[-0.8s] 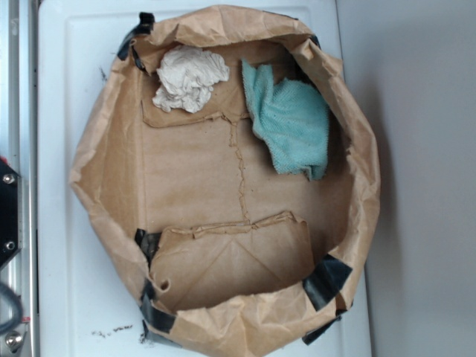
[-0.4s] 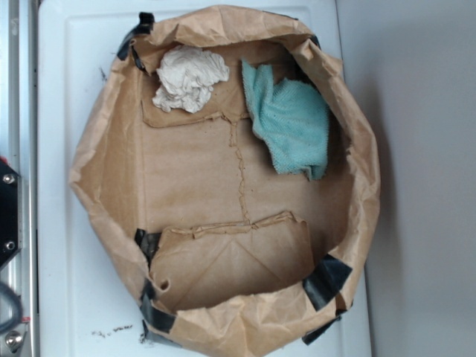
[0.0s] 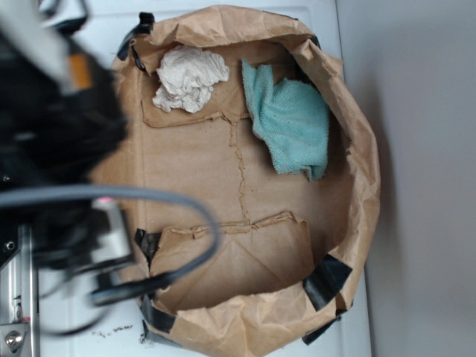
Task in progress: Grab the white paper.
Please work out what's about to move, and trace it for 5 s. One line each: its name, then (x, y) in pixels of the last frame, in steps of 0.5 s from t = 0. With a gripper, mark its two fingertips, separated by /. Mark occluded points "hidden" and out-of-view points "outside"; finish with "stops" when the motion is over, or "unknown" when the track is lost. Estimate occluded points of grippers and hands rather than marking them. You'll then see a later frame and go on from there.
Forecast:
black robot gripper: (125, 260)/(104, 145) (244, 212)/(226, 114) (260, 200)/(247, 117) (245, 183)/(238, 107) (239, 177)/(235, 103) (239, 160)/(234, 85) (242, 136)/(234, 63) (236, 131)/(236, 59) (234, 131)/(232, 61) (235, 138)/(229, 70) (238, 145)/(232, 78)

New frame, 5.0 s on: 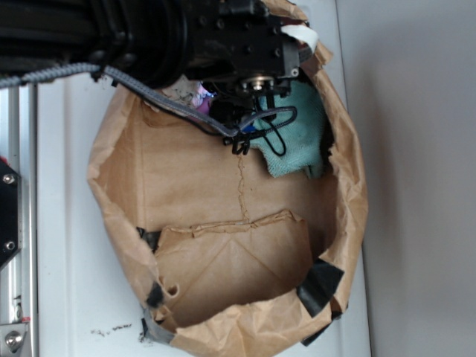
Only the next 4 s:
crumpled white paper: (186, 79) (182, 80) (180, 78) (178, 76) (179, 77) (181, 79) (179, 81) (170, 84) (161, 87)
teal cloth: (283, 123) (279, 123) (275, 122) stops
black robot gripper: (238, 145)/(232, 78) (231, 142)/(222, 78) (209, 123)/(202, 65) (187, 104)/(182, 53) (190, 108)/(185, 59) (201, 119)/(193, 68) (201, 122)/(193, 74) (186, 114)/(179, 74) (171, 106)/(166, 73)

